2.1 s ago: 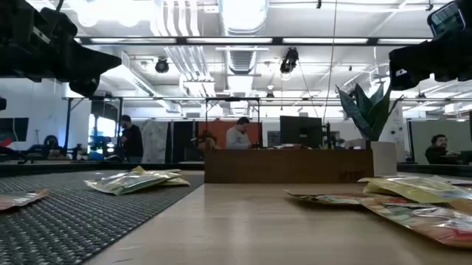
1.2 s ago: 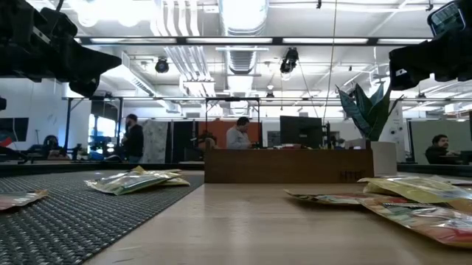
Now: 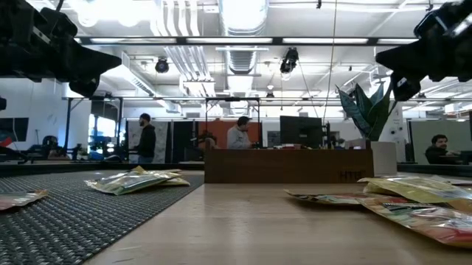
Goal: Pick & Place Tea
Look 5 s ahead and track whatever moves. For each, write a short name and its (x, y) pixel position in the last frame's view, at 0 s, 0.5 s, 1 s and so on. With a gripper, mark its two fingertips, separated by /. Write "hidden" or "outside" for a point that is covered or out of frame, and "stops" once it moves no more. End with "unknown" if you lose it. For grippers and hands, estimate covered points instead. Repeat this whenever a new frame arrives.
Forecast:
robot's right gripper: (373, 59)/(373, 59) (364, 72)/(364, 72) (365, 69)/(365, 69) (359, 72)/(359, 72) (353, 82)/(355, 92) (349, 82)/(352, 97) (335, 67)/(338, 83) (343, 113)/(354, 122) (425, 151)/(438, 154) (440, 172)/(451, 173) (433, 171)/(444, 172)

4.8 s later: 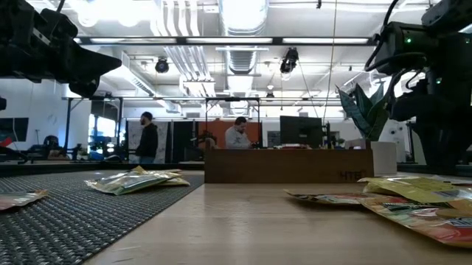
robot's left gripper: (120, 69)/(120, 69) (121, 50)/(121, 50) (125, 50)/(125, 50) (135, 70)/(135, 69) (147, 66)/(150, 59) (159, 102)/(159, 102) (162, 142)/(162, 142) (151, 170)/(151, 170) (148, 167)/(148, 167) (154, 171)/(154, 170) (167, 171)/(167, 171)
robot's right gripper: (434, 171)/(445, 172) (426, 168)/(438, 170) (372, 132)/(383, 135) (325, 105)/(336, 113) (306, 93)/(315, 102) (261, 105)/(270, 115) (224, 111)/(233, 119) (215, 129)/(222, 137) (202, 142)/(211, 150) (198, 131)/(208, 141) (210, 136)/(219, 143)

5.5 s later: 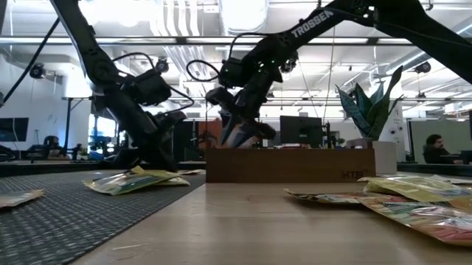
orange mango tea packet: (190, 172) (203, 172) hidden hidden hidden hidden hidden hidden hidden hidden hidden
robot's left gripper: (176, 173)/(176, 173) (186, 174)/(186, 174) (210, 174)/(210, 174) (215, 172)/(215, 172) (223, 169)/(223, 169) (227, 172)/(227, 172) (228, 171)/(228, 171) (228, 171)/(228, 171) (228, 170)/(228, 170) (225, 143)/(225, 143) (213, 171)/(213, 171)
robot's right gripper: (222, 145)/(231, 151) (230, 143)/(239, 148) (240, 142)/(249, 146) (247, 158)/(256, 163) (240, 164)/(249, 169) (237, 164)/(245, 170) (235, 165)/(241, 170) (237, 167)/(239, 168) (238, 161)/(238, 161) (238, 146)/(238, 146) (241, 152)/(245, 154)

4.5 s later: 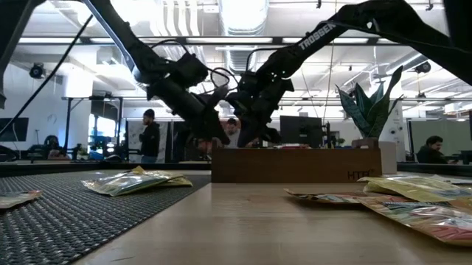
orange mango tea packet: hidden hidden hidden hidden hidden hidden (249, 139) (237, 117) (230, 102) (238, 96) (264, 99)
robot's left gripper: (225, 143)/(225, 143) (213, 171)/(213, 171) (218, 175)/(218, 175) (218, 175)/(218, 175) (221, 173)/(221, 173) (222, 171)/(222, 171) (223, 106)/(223, 105) (230, 83)/(230, 82) (227, 93)/(227, 93) (222, 102)/(222, 102) (218, 108)/(218, 108)
robot's right gripper: (238, 146)/(238, 146) (241, 152)/(245, 154) (250, 161)/(260, 167) (244, 167)/(254, 173) (238, 163)/(247, 170) (243, 166)/(243, 166) (257, 126)/(257, 126) (244, 98)/(244, 98) (236, 93)/(236, 93) (240, 86)/(240, 86) (286, 91)/(286, 91)

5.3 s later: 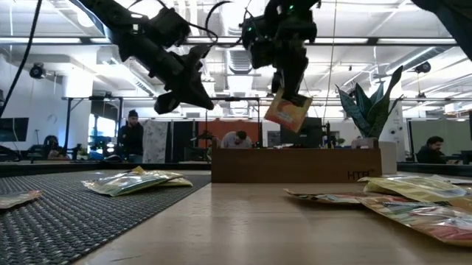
orange mango tea packet: (288, 110) (295, 132) (291, 146) (283, 148) stops
robot's left gripper: (211, 107)/(211, 107) (181, 106)/(181, 106) (166, 109)/(166, 109) (165, 109)/(165, 109) (165, 109)/(165, 109) (164, 111)/(164, 111) (148, 135)/(148, 135) (140, 134)/(140, 134) (133, 128)/(133, 128) (131, 105)/(131, 105) (101, 111)/(101, 111)
robot's right gripper: (289, 100)/(289, 100) (293, 122)/(293, 122) (286, 133)/(286, 133) (277, 138)/(277, 138) (278, 137)/(278, 139) (275, 117)/(275, 124) (259, 98)/(261, 106) (235, 88)/(239, 97) (198, 57)/(204, 70) (222, 42)/(225, 57) (164, 21)/(174, 38)

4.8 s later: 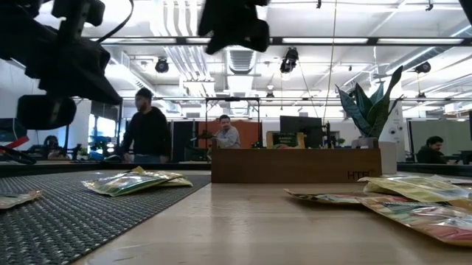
green and yellow tea packet: (128, 183) (128, 182) (129, 181) (133, 179) (136, 178) (136, 178) (133, 172) (131, 166) (170, 91) hidden hidden
robot's left gripper: (116, 99)/(116, 99) (79, 130)/(79, 130) (79, 172)/(79, 172) (94, 189)/(94, 189) (93, 190)/(93, 190) (93, 190)/(93, 190) (96, 189)/(96, 189) (108, 169)/(108, 169) (146, 48)/(146, 48) outside outside
robot's right gripper: (199, 35)/(205, 50) (140, 58)/(155, 76) (142, 125)/(161, 137) (153, 139)/(174, 151) (161, 155)/(190, 168) (147, 156)/(175, 172) (136, 151)/(157, 166) (144, 157)/(145, 158) (183, 83)/(184, 84) outside outside

